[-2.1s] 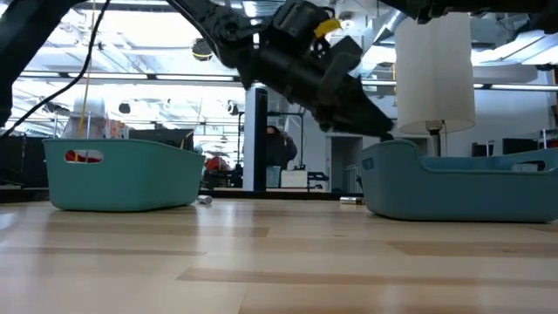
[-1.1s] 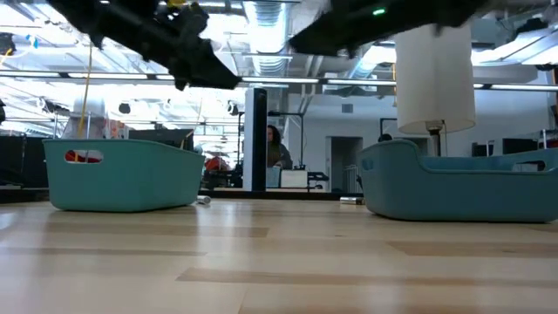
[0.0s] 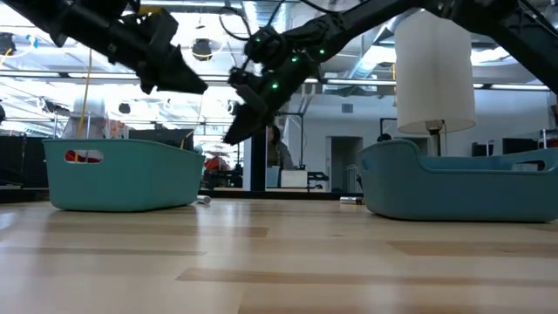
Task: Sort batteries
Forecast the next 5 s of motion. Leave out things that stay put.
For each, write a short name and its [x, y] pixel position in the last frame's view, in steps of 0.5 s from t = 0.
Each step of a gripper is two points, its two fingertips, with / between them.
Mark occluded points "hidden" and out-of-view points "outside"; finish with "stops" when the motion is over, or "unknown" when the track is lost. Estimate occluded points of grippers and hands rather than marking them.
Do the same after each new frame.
robot's left gripper: [206, 87]/[209, 83] [204, 92]/[208, 89] [209, 109]/[214, 105] [209, 118]/[215, 114] [205, 121]/[211, 118] stops
robot's right gripper: [223, 143]/[228, 145] [248, 142]/[242, 141] [251, 143]/[244, 142] [268, 149]/[263, 150] [249, 147]/[243, 149] [257, 166]/[255, 168] [291, 131]/[290, 133] [332, 171]/[333, 171] [347, 193]/[346, 193] [348, 195]/[347, 195] [348, 199]/[348, 198]

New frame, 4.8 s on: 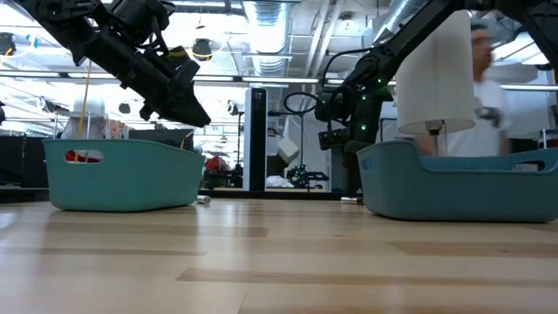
silver and copper battery: [350, 201] [348, 201] [346, 201] [349, 201] [350, 201] [349, 201] [340, 200] [315, 184] [240, 134] [188, 120] hidden
robot's left gripper: [205, 125]/[210, 122] [205, 125]/[210, 122] [205, 125]/[210, 122] [205, 125]/[210, 122] [205, 125]/[210, 122] [205, 125]/[210, 122] [205, 124]/[210, 122] [205, 124]/[210, 122] [206, 121]/[212, 119] [212, 105]/[218, 102] [211, 104]/[216, 101]
robot's right gripper: [349, 199]/[349, 198] [340, 198]/[339, 197] [342, 195]/[344, 194] [343, 200]/[345, 199] [346, 206]/[347, 205] [344, 206]/[344, 205] [337, 205]/[337, 204] [311, 189]/[311, 189] [234, 123]/[234, 123] [171, 111]/[171, 111] [149, 118]/[154, 121]

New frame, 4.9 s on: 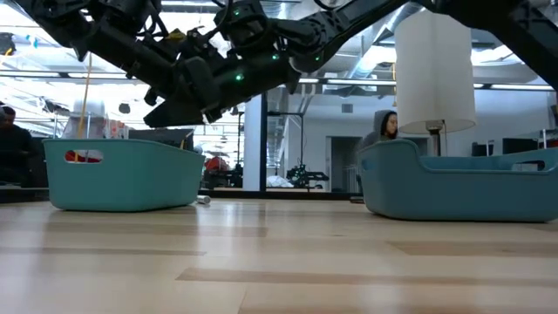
black and copper battery: [359, 200] [359, 200] [359, 200] [359, 200] [359, 200] [359, 200] [359, 200] [357, 199] [345, 181] [336, 121] [385, 74]
robot's right gripper: [147, 120]/[151, 123] [160, 119]/[166, 122] [289, 142]/[293, 143] [333, 188]/[337, 185] [343, 200]/[348, 197] [350, 204]/[355, 201] [356, 208]/[360, 207] [351, 206]/[352, 206] [339, 189]/[339, 189] [313, 113]/[313, 113] [384, 54]/[383, 54]

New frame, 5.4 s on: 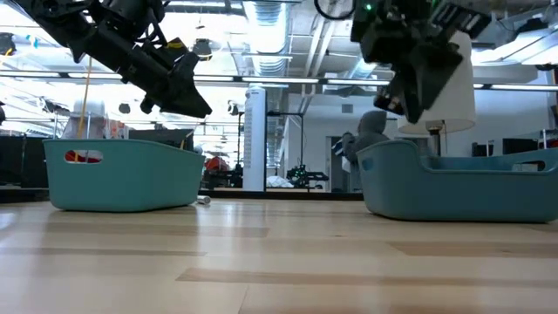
silver battery: [202, 200] [202, 200] [202, 200] [202, 200] [202, 200] [202, 200] [205, 200] [208, 200] [217, 200] [224, 201] [248, 178]
robot's left gripper: [206, 115]/[211, 112] [209, 114]/[214, 111] [220, 140]/[225, 141] [216, 152]/[220, 153] [212, 176]/[215, 175] [203, 186]/[213, 187] [184, 193]/[200, 196] [194, 202]/[212, 203] [210, 205]/[217, 206] [221, 206]/[223, 206] [235, 201]/[236, 201]
robot's right gripper: [421, 103]/[411, 115] [386, 108]/[372, 121] [311, 57]/[308, 63] [315, 89]/[317, 93] [318, 93]/[318, 96] stops

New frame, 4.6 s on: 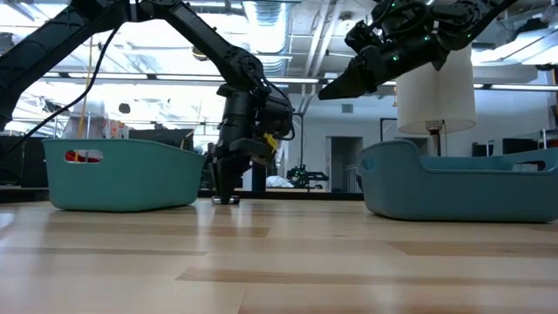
silver battery: [226, 201] [254, 173] [253, 134] [202, 116] [167, 138] hidden hidden hidden hidden hidden hidden
robot's left gripper: [222, 207]/[223, 206] [240, 197]/[242, 197] [265, 139]/[266, 138] [193, 114]/[194, 113] [160, 148]/[161, 148] [157, 165]/[157, 165] [160, 164]/[161, 163] [185, 135]/[187, 132] [183, 40]/[183, 40] [191, 58]/[191, 58] [172, 65]/[172, 65]
robot's right gripper: [318, 94]/[318, 97] [318, 94]/[317, 97] [317, 93]/[317, 96] [318, 95]/[317, 97] [314, 86]/[314, 90] [311, 79]/[312, 84] [311, 78]/[311, 83] [312, 71]/[311, 76] [356, 32]/[356, 32] [410, 44]/[410, 44] [443, 48]/[443, 48]

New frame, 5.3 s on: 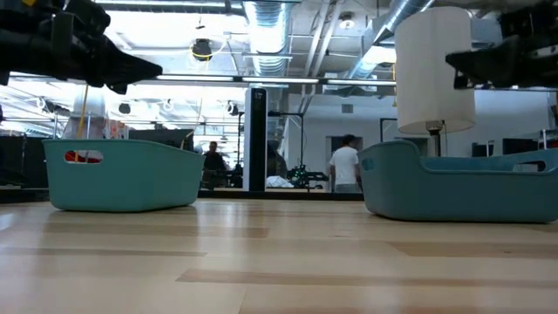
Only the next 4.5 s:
robot's left gripper: [163, 70]/[163, 70] [149, 65]/[149, 65] [148, 85]/[148, 85] [148, 87]/[148, 87] [150, 88]/[150, 88] [150, 88]/[150, 88] [150, 99]/[150, 99] [148, 130]/[148, 130] stops
robot's right gripper: [449, 53]/[449, 53] [453, 67]/[453, 67] [453, 75]/[453, 75] [446, 78]/[446, 78] [439, 73]/[439, 73] [447, 72]/[447, 72] [456, 85]/[455, 85] [459, 90]/[456, 92] stops

